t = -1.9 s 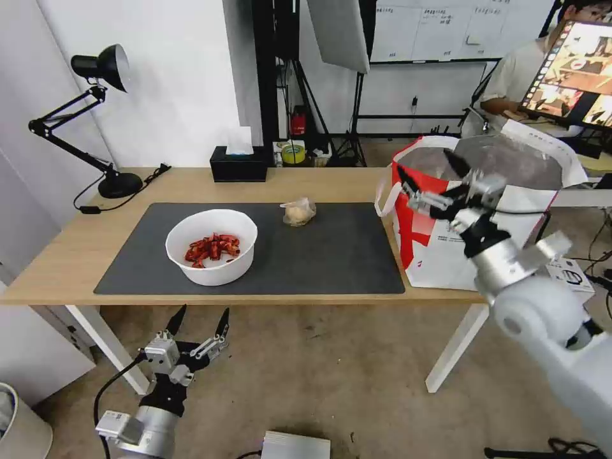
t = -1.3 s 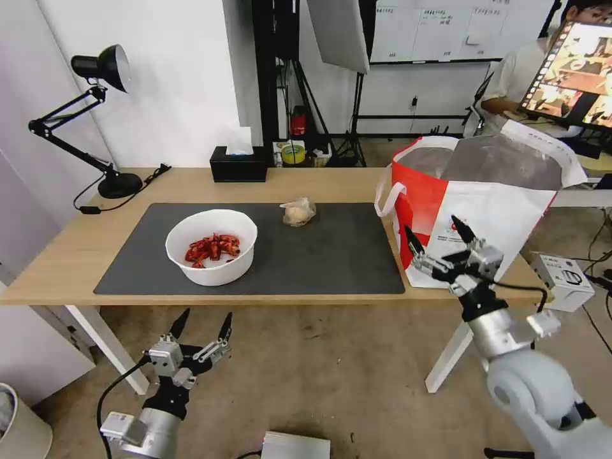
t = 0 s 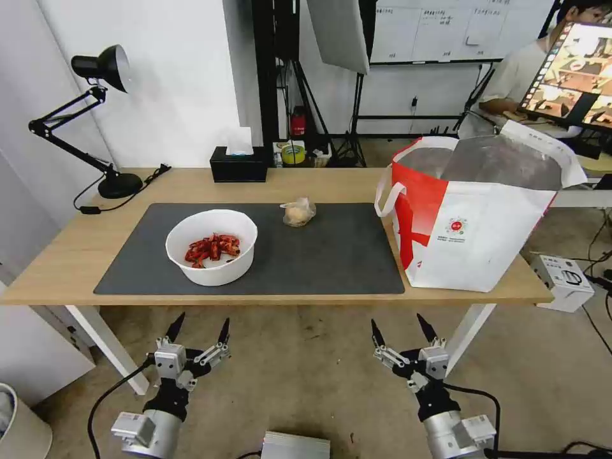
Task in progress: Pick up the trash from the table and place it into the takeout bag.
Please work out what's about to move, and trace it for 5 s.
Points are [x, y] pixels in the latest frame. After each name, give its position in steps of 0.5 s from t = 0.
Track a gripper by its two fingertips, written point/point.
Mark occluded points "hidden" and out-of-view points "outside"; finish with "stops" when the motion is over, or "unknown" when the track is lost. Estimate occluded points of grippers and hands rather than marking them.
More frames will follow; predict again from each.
crumpled plastic wrap: [299, 211] [299, 211] [299, 211] [299, 211] [299, 211] [299, 211] [299, 211] [299, 210] [300, 210] [309, 212] [319, 214]
robot's left gripper: [182, 316]/[228, 320] [184, 321]/[230, 325] [182, 326]/[229, 329] [173, 328]/[221, 331] [161, 332]/[211, 334] [159, 330]/[209, 332] [158, 332]/[208, 334] [156, 333]/[205, 334] [155, 329]/[204, 330] [157, 329]/[206, 330] [165, 328]/[213, 329]
robot's right gripper: [417, 317]/[373, 323] [407, 302]/[365, 309] [382, 251]/[344, 260] [356, 224]/[322, 233] [331, 188]/[298, 197] [312, 183]/[280, 191] [310, 196]/[279, 203] [307, 207]/[283, 212] [300, 211]/[293, 212] [303, 211]/[302, 212] [308, 206]/[307, 206]

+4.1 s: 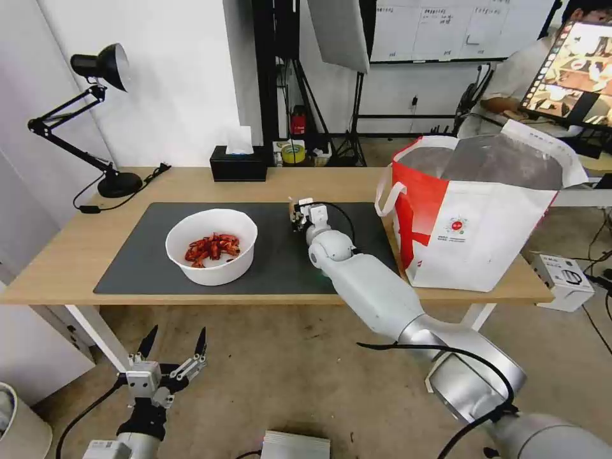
crumpled plastic wrap: [300, 210] [311, 212] [321, 214] [354, 211] [393, 180] [435, 132] [496, 95] [520, 111] [510, 140] hidden hidden
robot's left gripper: [155, 329]/[205, 330] [158, 329]/[207, 330] [165, 327]/[214, 329] [187, 332]/[233, 335] [195, 334]/[240, 338] [192, 333]/[238, 337] [194, 332]/[240, 336] [209, 326]/[254, 334] stops
robot's right gripper: [301, 211]/[296, 212] [304, 207]/[303, 208] [311, 208]/[310, 208] [348, 211]/[347, 211] [387, 179]/[386, 180] [415, 142]/[413, 142] [501, 79]/[499, 79] [510, 124]/[508, 124] [502, 142]/[499, 142] [515, 148]/[486, 148] [520, 123]/[476, 121]

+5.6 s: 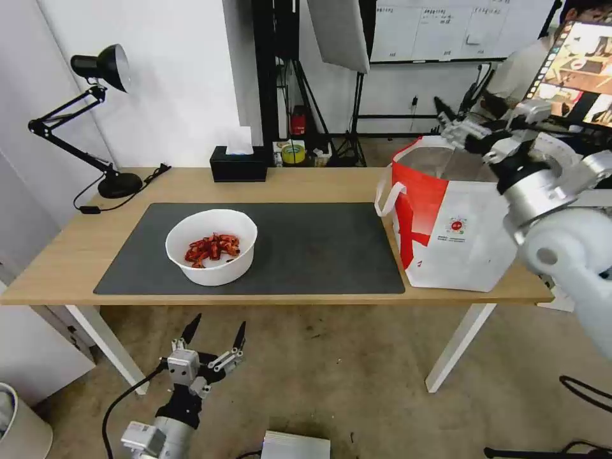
robot's left gripper: [198, 317]/[244, 324] [168, 313]/[216, 315] [158, 308]/[207, 309] [169, 294]/[216, 299] [177, 288]/[222, 295] [178, 286]/[224, 294] [167, 251]/[210, 262] [152, 212]/[190, 220] [160, 225]/[193, 228] [165, 226]/[197, 229] [172, 228]/[204, 232]
robot's right gripper: [480, 94]/[433, 103] [424, 181]/[381, 196] [422, 246]/[379, 254] [434, 288]/[388, 291] [429, 298]/[382, 301] stops

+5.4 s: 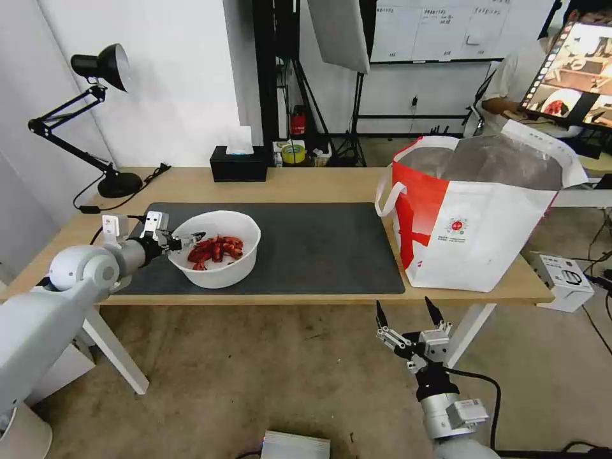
white bowl with crayfish shells: [214, 249] [223, 255] [232, 260] [257, 257] [304, 241] [358, 220] [423, 187] [489, 154] [526, 128] [521, 115] [500, 139]
robot's left gripper: [185, 231]/[204, 233] [196, 235]/[198, 235] [205, 235]/[205, 235] [223, 229]/[223, 229] [273, 209]/[273, 209] [324, 182]/[324, 182] [385, 145]/[386, 145] [447, 114]/[447, 114] [486, 98]/[486, 98] [461, 92]/[461, 92] [433, 117]/[433, 117]

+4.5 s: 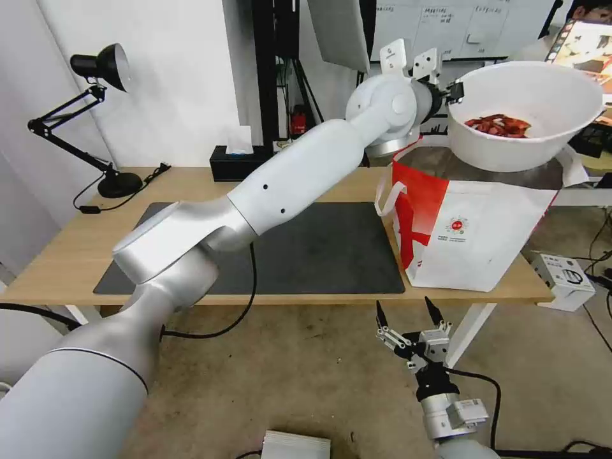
white bowl with crayfish shells: [521, 115] [500, 139] [480, 163] [463, 177] [450, 184] [440, 193] stops
robot's left gripper: [461, 92]/[461, 92] [433, 117]/[433, 117] [425, 140]/[425, 139] [418, 147]/[442, 143] [408, 147]/[454, 141] [417, 139]/[467, 131] [427, 107]/[480, 96] [372, 116]/[414, 127] [311, 142]/[349, 150] [257, 172]/[294, 178] [212, 209]/[251, 214]

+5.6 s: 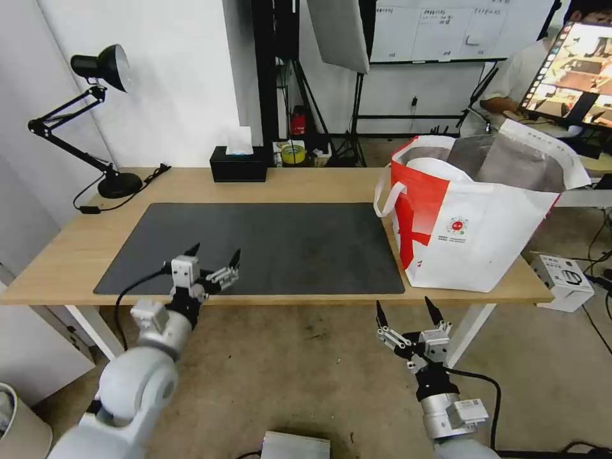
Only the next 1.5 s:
robot's left gripper: [198, 244]/[240, 249] [187, 271]/[234, 277] [175, 287]/[224, 291] [168, 294]/[218, 296]

